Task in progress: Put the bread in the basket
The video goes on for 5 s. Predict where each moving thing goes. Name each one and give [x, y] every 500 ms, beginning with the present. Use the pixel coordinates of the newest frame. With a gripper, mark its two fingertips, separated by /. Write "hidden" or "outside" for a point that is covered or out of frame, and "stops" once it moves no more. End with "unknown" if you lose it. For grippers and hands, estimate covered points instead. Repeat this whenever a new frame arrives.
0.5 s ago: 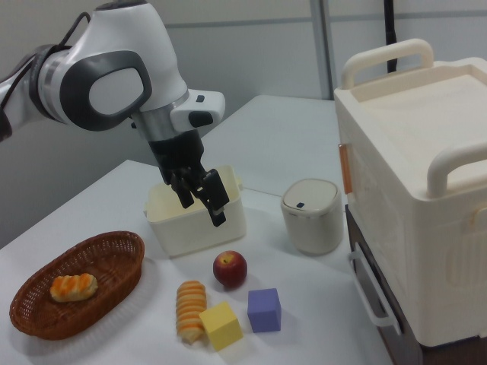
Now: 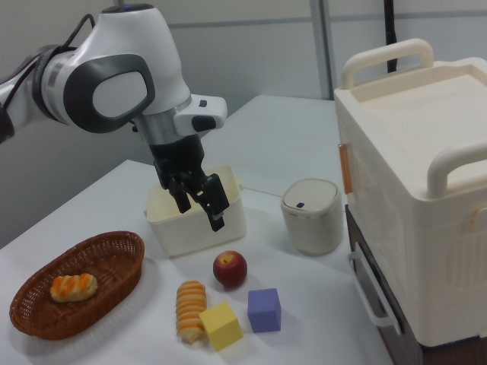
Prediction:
long striped bread roll: [191, 311] [191, 311] [191, 311] [191, 311] [191, 311] [191, 311] [191, 311] [191, 311] [179, 304] [140, 281] [101, 259]
gripper: [219, 227]/[188, 211] [218, 227]/[188, 211] [219, 230]/[188, 214] [200, 225]/[169, 214] [186, 229]/[154, 223] [182, 258]/[146, 258] [200, 279]/[165, 281] [204, 294]/[171, 297] [197, 298]/[186, 299] [189, 276]/[180, 277] [128, 238]/[118, 240]

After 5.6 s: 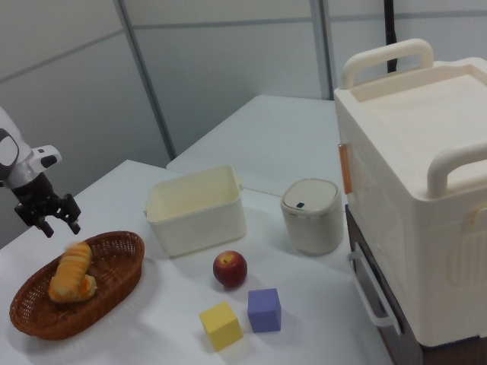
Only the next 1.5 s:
long striped bread roll: [72, 271] [67, 270] [63, 270] [60, 269]
gripper: [77, 232]/[53, 236] [104, 226]/[75, 228] [179, 218]/[151, 213] [189, 222]/[158, 211]

